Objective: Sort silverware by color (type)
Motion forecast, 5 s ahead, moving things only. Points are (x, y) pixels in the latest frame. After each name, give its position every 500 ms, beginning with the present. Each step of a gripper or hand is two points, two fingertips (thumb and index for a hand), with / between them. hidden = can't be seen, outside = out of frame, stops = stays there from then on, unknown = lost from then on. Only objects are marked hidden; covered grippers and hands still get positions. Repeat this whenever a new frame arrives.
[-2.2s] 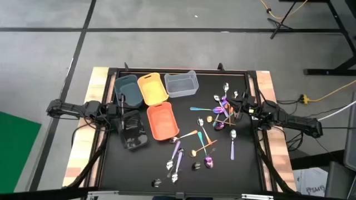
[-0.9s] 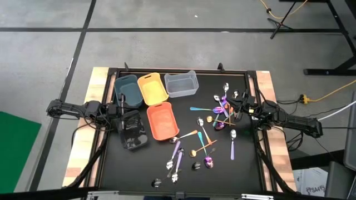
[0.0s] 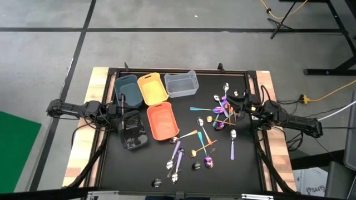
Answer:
iridescent spoon with blue handle: (208, 109) (208, 109) (208, 109) (208, 109) (208, 109) (208, 109) (207, 109) (207, 108) (197, 95) (185, 78) (180, 77)
robot's right gripper: (227, 99)/(227, 96) (234, 96)/(234, 92) (212, 98)/(214, 92) (204, 103)/(206, 99) (205, 108)/(206, 104) (206, 111)/(207, 107) (206, 110)/(206, 109) (205, 109)/(205, 109) (195, 100)/(195, 100) (181, 78)/(181, 78) (177, 76)/(177, 76)

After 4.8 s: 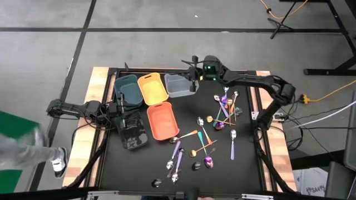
iridescent spoon with blue handle: (181, 75) (180, 79) (182, 82) (182, 84) stops
robot's left gripper: (139, 106)/(140, 110) (139, 106)/(140, 110) (139, 106)/(140, 110) (139, 106)/(140, 110) (139, 106)/(139, 109) (136, 103)/(137, 107) (136, 102)/(136, 106) (143, 101)/(143, 105) (161, 109)/(161, 113) (176, 116)/(176, 120) (177, 120)/(177, 124)
robot's right gripper: (178, 74)/(178, 74) (177, 80)/(177, 80) (179, 82)/(179, 82) (180, 83)/(180, 83) (180, 85)/(181, 82) (181, 79)/(182, 76) (187, 93)/(187, 90) (188, 107)/(187, 104) (191, 112)/(190, 109) (196, 126)/(195, 123) (191, 135)/(190, 132)

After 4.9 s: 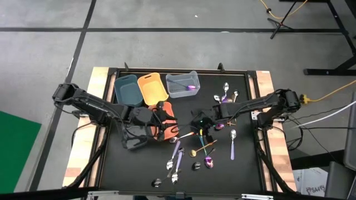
silver spoon with orange handle: (184, 136) (184, 136) (184, 136) (185, 136) (186, 135) (189, 133) (192, 128) (194, 123) stops
robot's left gripper: (177, 120)/(178, 124) (171, 126)/(171, 130) (171, 126)/(171, 130) (171, 126)/(171, 130) (171, 126)/(171, 130) (173, 124)/(173, 128) (174, 118)/(175, 122) stops
robot's right gripper: (192, 135)/(191, 132) (189, 136)/(188, 133) (187, 138)/(186, 135) (186, 137)/(185, 135) (187, 136)/(187, 135) (192, 133)/(192, 133) (191, 123)/(191, 123) stops

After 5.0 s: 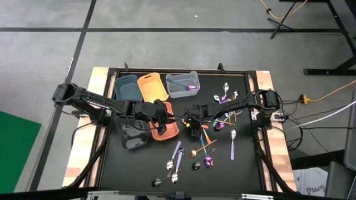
silver spoon with orange handle: (195, 121) (195, 122) (191, 119) (182, 109) (172, 114) (165, 118) (162, 119) (161, 119) stops
hand on the left: outside outside outside outside outside (70, 83)/(74, 88) (95, 4)/(97, 7) outside outside outside outside
robot's left gripper: (174, 117)/(175, 120) (171, 113)/(171, 116) (167, 109)/(168, 112) (164, 109)/(164, 111) (163, 109)/(163, 112) (163, 111)/(163, 113) (163, 111)/(164, 113) stops
robot's right gripper: (191, 126)/(192, 122) (191, 124)/(191, 124) (187, 120)/(187, 120) (179, 112)/(179, 112) (170, 114)/(170, 114) (163, 120)/(163, 120) (160, 122)/(160, 122) stops

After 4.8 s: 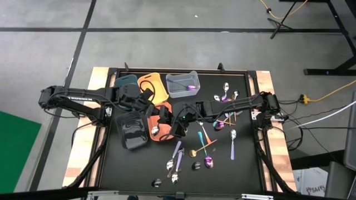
silver spoon with orange handle: (159, 119) (159, 116) (159, 108) (146, 91) (133, 91) (130, 93) (128, 94) stops
hand on the left: outside outside outside outside outside (96, 5)/(100, 7) (62, 43)/(67, 45) outside outside outside outside
robot's left gripper: (163, 114)/(163, 114) (163, 114)/(163, 114) (163, 103)/(163, 103) (144, 80)/(144, 80) (133, 86)/(133, 86) (131, 88)/(132, 88) (132, 88)/(135, 89) (140, 86)/(142, 86) (146, 86)/(147, 88) (148, 91)/(149, 92) (149, 94)/(150, 96)
robot's right gripper: (158, 123)/(158, 123) (159, 123)/(157, 122) (170, 112)/(169, 109) (195, 104)/(194, 101) (189, 100)/(189, 97) (182, 99)/(182, 96) (180, 98)/(180, 94) (191, 104)/(191, 101) (194, 111)/(196, 109) (195, 120)/(198, 118) (202, 128)/(204, 127)

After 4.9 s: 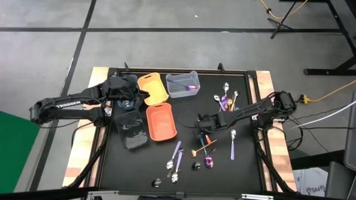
silver spoon with orange handle: (205, 131) (205, 131) (205, 131) (204, 131) (203, 130) (202, 124) (196, 116) (187, 113) (183, 111) (182, 114) (181, 115)
robot's right gripper: (202, 128)/(204, 126) (202, 127)/(204, 126) (201, 129)/(203, 128) (202, 128)/(202, 128) (202, 127)/(202, 127) (200, 122)/(200, 122) (193, 116)/(193, 116) (183, 113)/(183, 113) (179, 112)/(179, 112) (178, 117)/(178, 117) (178, 117)/(178, 117)

